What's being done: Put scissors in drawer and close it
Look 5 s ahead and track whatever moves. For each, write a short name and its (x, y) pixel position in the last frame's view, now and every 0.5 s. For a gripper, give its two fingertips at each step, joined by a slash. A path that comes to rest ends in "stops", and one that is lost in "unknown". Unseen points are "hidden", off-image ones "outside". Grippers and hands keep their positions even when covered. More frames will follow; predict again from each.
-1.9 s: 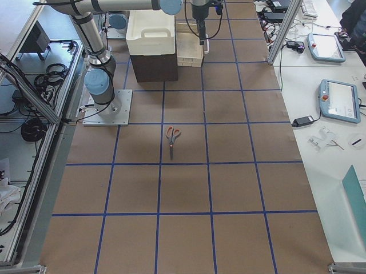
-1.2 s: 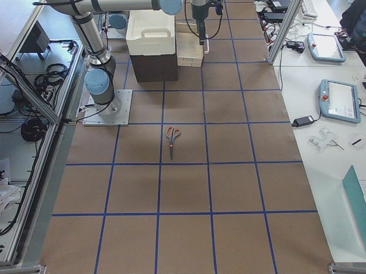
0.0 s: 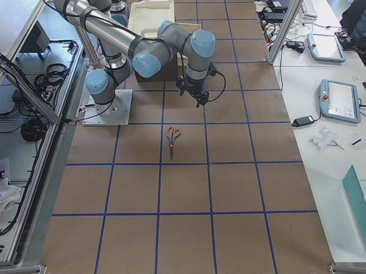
robot's right gripper: (182, 96)/(197, 107) (166, 119)/(183, 127) (162, 131)/(179, 138) (165, 135)/(181, 138) (164, 137)/(180, 139) (162, 139)/(178, 142) (162, 140)/(178, 142) (162, 141)/(177, 143) (164, 142)/(175, 144) stops

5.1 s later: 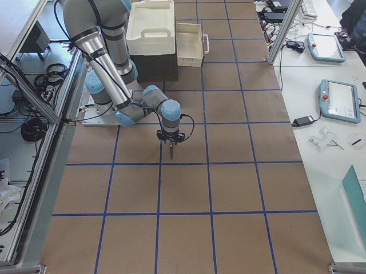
orange-handled scissors: (173, 140) (172, 141) (171, 141) (174, 138) (181, 125) (193, 98) (199, 74) (199, 52) (198, 38) (197, 39) (195, 40)
robot's right gripper: (165, 142)/(175, 143) (166, 142)/(175, 143) (168, 142)/(173, 143) (169, 142)/(175, 143) (178, 131)/(183, 132) (191, 104)/(197, 104) (199, 71)/(205, 70) (197, 49)/(203, 48) (195, 35)/(200, 35) (193, 34)/(197, 34) (192, 36)/(197, 35)

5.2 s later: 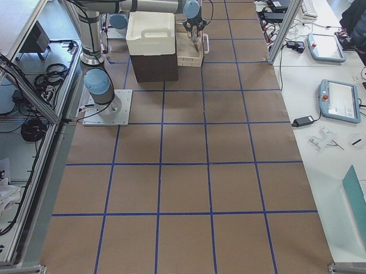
robot's left gripper: outside outside outside outside outside (220, 1)/(222, 8) (222, 10)/(222, 18) (221, 24)/(221, 32) (218, 33)/(217, 42) (216, 35)/(215, 43) (212, 35)/(211, 43)
robot's right gripper: (192, 36)/(197, 36) (189, 33)/(202, 32) (194, 29)/(209, 28) (196, 30)/(212, 32) (195, 29)/(208, 35) (193, 32)/(203, 41) (189, 31)/(194, 42) (188, 25)/(188, 37) (188, 26)/(188, 38) (198, 32)/(199, 43) (209, 30)/(211, 42)

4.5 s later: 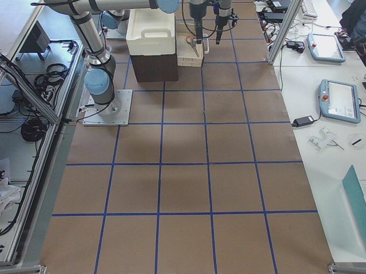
orange-handled scissors: (193, 44) (193, 44) (193, 44) (192, 44) (189, 43) (185, 43) (181, 43) stops
wooden drawer with white handle: (190, 45) (190, 45) (190, 45) (189, 44) (187, 44) (183, 44) (179, 43) stops
robot's left gripper: (216, 35)/(215, 43) (212, 35)/(211, 43) (210, 34)/(208, 42) (208, 33)/(206, 41) (206, 30)/(204, 38) (201, 29)/(198, 37) (197, 26)/(195, 34) (196, 23)/(193, 31) (196, 23)/(193, 31) (193, 23)/(190, 32) (193, 24)/(190, 32)
robot's right gripper: (198, 32)/(199, 43) (209, 30)/(211, 42) (208, 31)/(210, 43) (203, 34)/(204, 45) stops

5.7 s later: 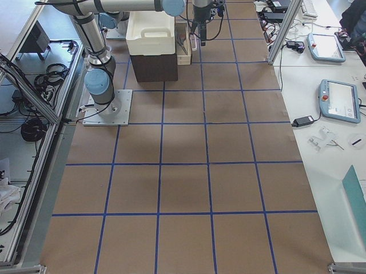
wooden drawer with white handle: (178, 43) (176, 43) (173, 43) (171, 43) (168, 43) (166, 43) stops
robot's left gripper: (192, 25)/(189, 34) (189, 25)/(186, 33) (188, 25)/(185, 33) (185, 24)/(182, 32) (183, 22)/(180, 30) (180, 22)/(178, 30) (179, 22)/(176, 30) (178, 20)/(175, 28) (188, 11)/(185, 20) outside outside

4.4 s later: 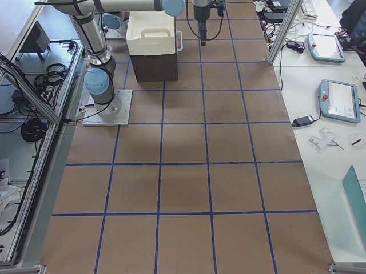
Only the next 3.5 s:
robot's left gripper: outside/(196, 2) outside outside outside outside outside stops

